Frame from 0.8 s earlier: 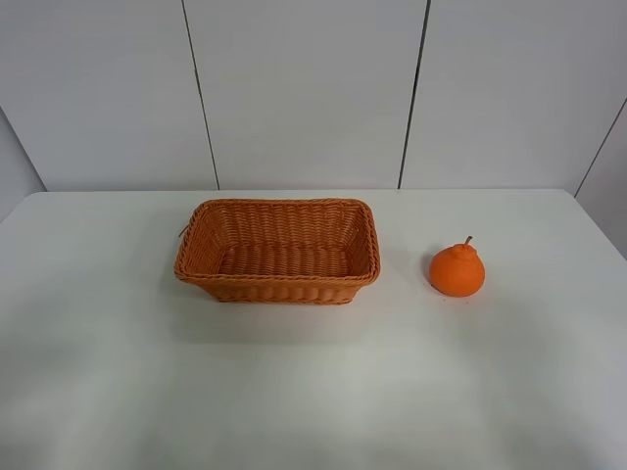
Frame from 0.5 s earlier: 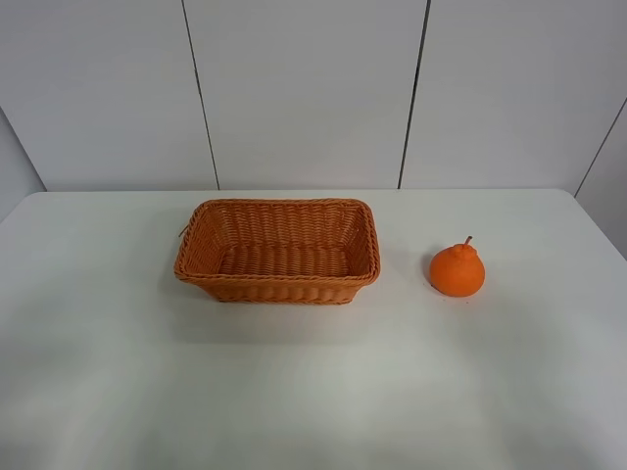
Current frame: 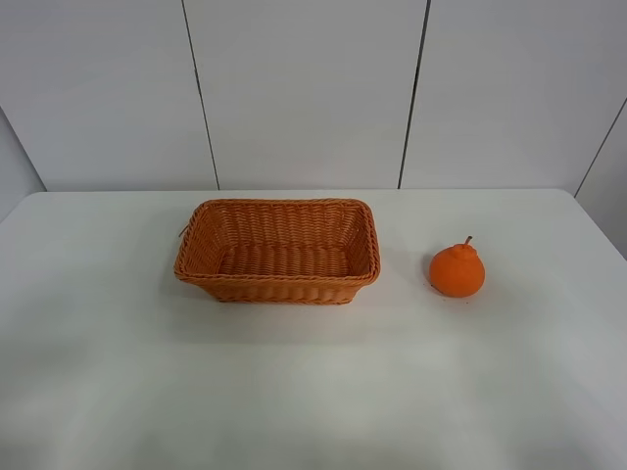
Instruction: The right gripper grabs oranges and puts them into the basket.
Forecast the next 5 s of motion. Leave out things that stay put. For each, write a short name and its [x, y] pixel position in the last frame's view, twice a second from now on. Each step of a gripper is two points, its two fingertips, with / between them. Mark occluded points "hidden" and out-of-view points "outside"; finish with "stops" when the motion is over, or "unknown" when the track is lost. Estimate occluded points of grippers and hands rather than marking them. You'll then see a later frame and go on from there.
orange fruit: [457, 270] [457, 270] [457, 270] [457, 270] [457, 270] [455, 267] [442, 221] [428, 175] [372, 173] [304, 225] [289, 256]
black robot gripper: outside outside [475, 229]/[545, 227] [445, 249]/[507, 245] [434, 276]/[491, 272] [439, 273]/[483, 268] [431, 225]/[466, 217] [423, 178]/[449, 166] [370, 175]/[388, 163] [302, 227]/[318, 215] [281, 260]/[310, 242]

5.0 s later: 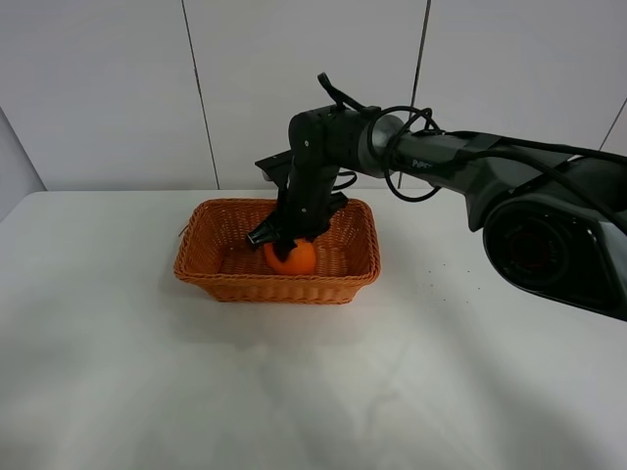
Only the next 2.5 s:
black robot gripper: [281, 260]/[310, 242] [257, 204]/[310, 182] [338, 163]/[396, 149] [428, 137]/[486, 131] [476, 167]/[536, 161] [541, 251]/[606, 243]

